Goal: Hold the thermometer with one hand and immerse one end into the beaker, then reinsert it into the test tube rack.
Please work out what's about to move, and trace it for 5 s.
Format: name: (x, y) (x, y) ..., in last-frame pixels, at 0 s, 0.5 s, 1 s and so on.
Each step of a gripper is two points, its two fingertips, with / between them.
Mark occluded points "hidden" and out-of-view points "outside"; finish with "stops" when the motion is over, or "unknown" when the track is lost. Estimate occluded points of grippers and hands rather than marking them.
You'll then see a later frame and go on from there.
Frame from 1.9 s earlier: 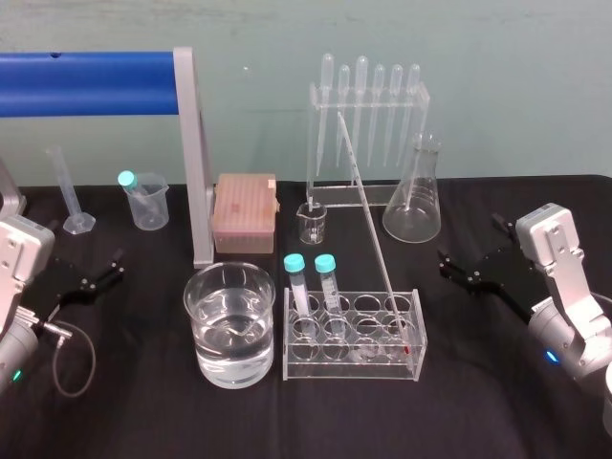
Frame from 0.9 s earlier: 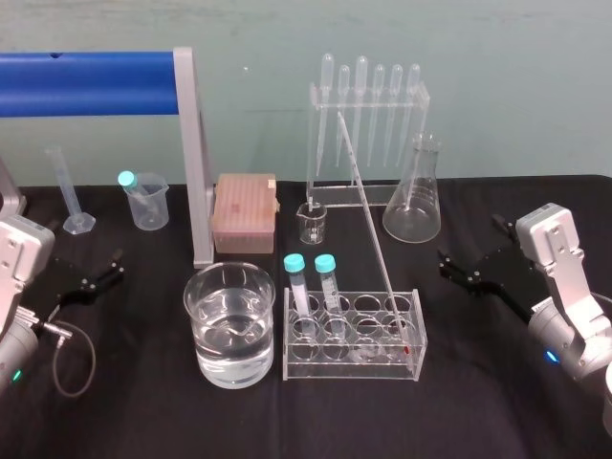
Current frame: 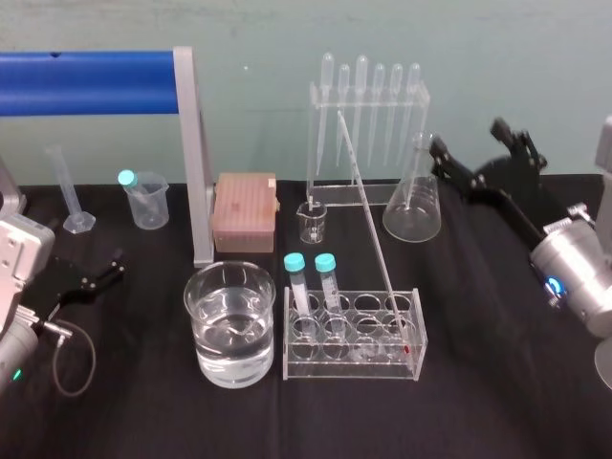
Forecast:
glass thermometer with red tip: (373, 233) (373, 233) (373, 233) (373, 233) (373, 233) (373, 233) (373, 233) (373, 234) (372, 234) (374, 222) (375, 156)
robot's right gripper: (436, 141)/(493, 126) (367, 115)/(420, 98) (331, 140)/(381, 123) (321, 158)/(369, 142) (316, 171)/(363, 154) (315, 172)/(362, 156) (317, 170)/(359, 156) (329, 166)/(349, 159) (340, 165)/(344, 164) (344, 159)/(348, 157) (360, 78)/(364, 77)

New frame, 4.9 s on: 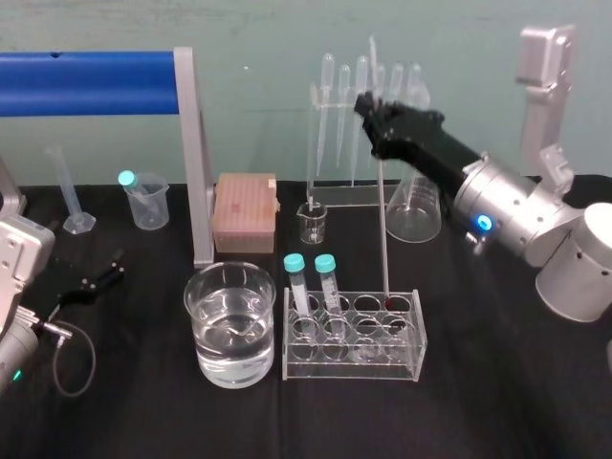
glass thermometer with red tip: (380, 172) (356, 90) (304, 117) (253, 145) (221, 171) (219, 194) (217, 214) (217, 220) stops
robot's right gripper: (359, 98)/(363, 97) outside outside (207, 60)/(209, 56) (190, 108)/(192, 104) (190, 131)/(193, 127) (185, 154)/(187, 151) (184, 162)/(186, 158) stops

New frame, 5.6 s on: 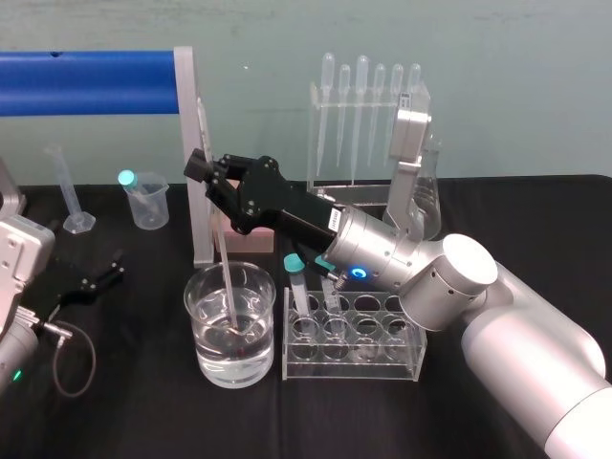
glass thermometer with red tip: (219, 219) (219, 219) (219, 219) (219, 219) (219, 219) (219, 219) (220, 213) (225, 182) (229, 152) (296, 114) (395, 95)
robot's right gripper: (188, 159)/(190, 156) (188, 159)/(190, 156) (188, 159)/(190, 156) (188, 159)/(190, 156) (188, 159)/(190, 156) (188, 159)/(190, 156) (188, 159)/(190, 156) (188, 159)/(190, 156) (198, 118)/(200, 114) outside (410, 19)/(413, 15)

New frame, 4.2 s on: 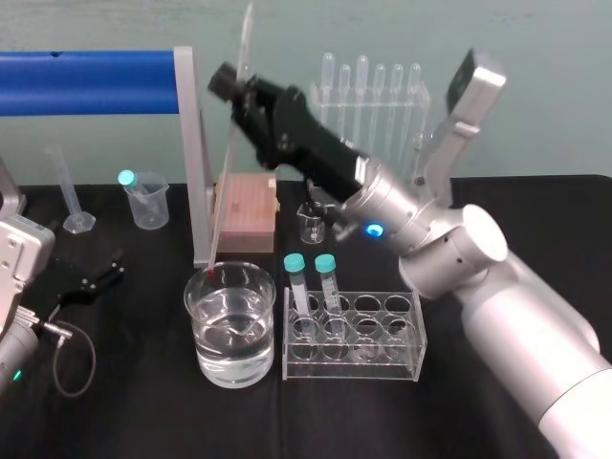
glass thermometer with red tip: (231, 140) (339, 97) (423, 125) (443, 167) (428, 187) (414, 206) (407, 221) (404, 233) (404, 235) (389, 236) (368, 236)
robot's right gripper: (215, 74)/(217, 71) outside (435, 56)/(438, 52) (437, 114)/(440, 111) (418, 124)/(421, 121) (403, 142)/(406, 138) (396, 162)/(398, 159) (391, 173)/(394, 170) (390, 174)/(393, 171) (389, 175)/(393, 171) (378, 180)/(395, 161)

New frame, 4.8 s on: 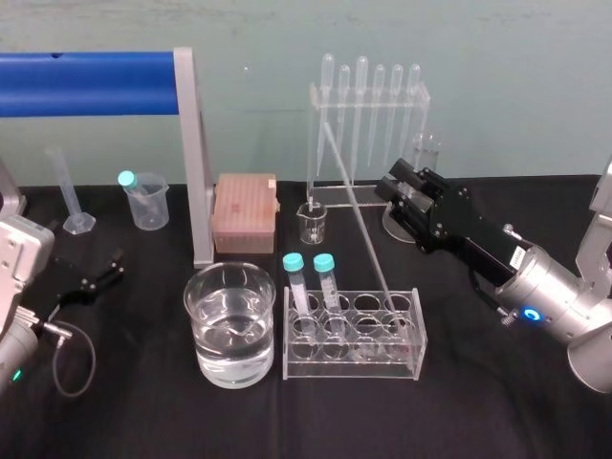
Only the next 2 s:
robot's right gripper: (382, 178)/(394, 164) (374, 185)/(400, 156) (391, 172)/(427, 144) (431, 204)/(479, 191) (420, 227)/(465, 216)

